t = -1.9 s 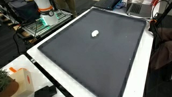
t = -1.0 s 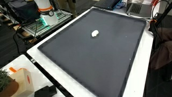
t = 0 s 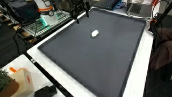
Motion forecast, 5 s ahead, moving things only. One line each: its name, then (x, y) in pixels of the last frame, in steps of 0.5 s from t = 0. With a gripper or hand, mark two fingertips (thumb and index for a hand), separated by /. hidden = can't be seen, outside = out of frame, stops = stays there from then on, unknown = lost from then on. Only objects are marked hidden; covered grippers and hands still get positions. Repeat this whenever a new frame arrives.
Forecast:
gripper: (79, 23)/(88, 18) (84, 24)/(92, 18) (84, 29)/(93, 23) (85, 29)/(93, 23) (87, 27)/(94, 22) (88, 23)/(95, 18) (91, 20)/(98, 17) (95, 21)/(102, 18) (94, 17)/(102, 15) (96, 11)/(103, 8) (97, 12)/(103, 9)

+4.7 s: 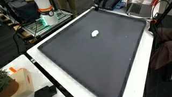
gripper: (97, 11)/(103, 8) (98, 12)/(104, 9) (104, 17)/(110, 12) (104, 24)/(109, 18) (102, 25)/(108, 20) (102, 29)/(108, 23) (101, 34)/(107, 29) (100, 38)/(105, 32) (99, 36)/(105, 31) (104, 35)/(110, 30) (115, 40)/(124, 33)

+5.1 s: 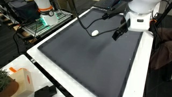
wooden roller with handle: hidden hidden hidden hidden hidden hidden hidden hidden (97, 1) (103, 13) (104, 10)
human hand: outside outside outside outside outside outside outside outside outside (100, 9)/(102, 12) (101, 3)/(101, 5)
gripper: (115, 40)/(124, 33) (106, 31)/(114, 23) (95, 20)/(103, 13) (93, 21)/(101, 13) (89, 21)/(96, 13) (90, 13)/(97, 6) (93, 5)/outside (93, 5)/outside (93, 4)/outside outside outside

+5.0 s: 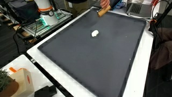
wooden roller with handle: (104, 10) (107, 6) (107, 5) (107, 5) (106, 5) (105, 6) (105, 6) (93, 10) (79, 5) (78, 3) (82, 2)
human hand: (101, 3)/(101, 5) (103, 1)/(105, 3) (104, 0)/(105, 3) (104, 0)/(104, 2) (103, 0)/(104, 2) outside outside outside outside outside outside

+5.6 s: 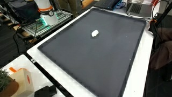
wooden roller with handle: (87, 1) (89, 14) (91, 22) (93, 24) (93, 25) (93, 26) (94, 28) (95, 29) (97, 30) (99, 29) (97, 26)
gripper: outside outside (88, 6)/(93, 4) (92, 13)/(96, 11) (90, 10)/(92, 8) (94, 11)/(96, 9) (94, 17)/(96, 15) (96, 18)/(98, 15) (97, 19)/(100, 16) (99, 15)/(102, 13) (93, 6)/(97, 4)

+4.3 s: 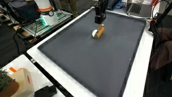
wooden roller with handle: (100, 30) (97, 27) (95, 25) (95, 28) (94, 29) (92, 29) (90, 29) (89, 24) (92, 24) (93, 28) (93, 29)
gripper: (100, 20)/(102, 17) (94, 4)/(98, 2) (93, 14)/(97, 11) (94, 18)/(98, 16) (94, 19)/(98, 17) (93, 19)/(97, 17) (90, 20)/(94, 18) (88, 9)/(92, 7) (93, 10)/(98, 9) (92, 16)/(97, 15) (93, 17)/(98, 16)

